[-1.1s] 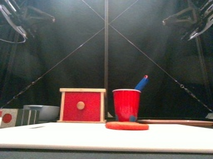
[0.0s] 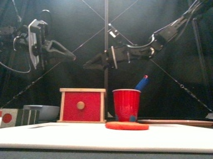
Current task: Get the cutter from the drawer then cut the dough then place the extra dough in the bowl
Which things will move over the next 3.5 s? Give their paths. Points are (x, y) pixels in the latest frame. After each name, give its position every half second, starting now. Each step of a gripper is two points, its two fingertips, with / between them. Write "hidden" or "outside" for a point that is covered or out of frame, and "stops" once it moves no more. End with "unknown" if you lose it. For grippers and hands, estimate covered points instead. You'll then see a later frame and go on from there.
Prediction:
red drawer with wooden knob: (83, 107) (83, 107) (83, 107) (83, 107) (83, 107) (83, 107) (80, 106) (76, 106)
left gripper: (75, 57)/(75, 60) (80, 71)/(76, 78) (85, 84)/(77, 97) (89, 95)/(79, 110) (89, 100)/(80, 112) (87, 104)/(82, 112) (85, 105)/(79, 112) (82, 105)/(75, 113)
right gripper: (84, 66)/(84, 68) (81, 74)/(81, 76) (78, 83)/(79, 84) (76, 88)/(77, 89) stops

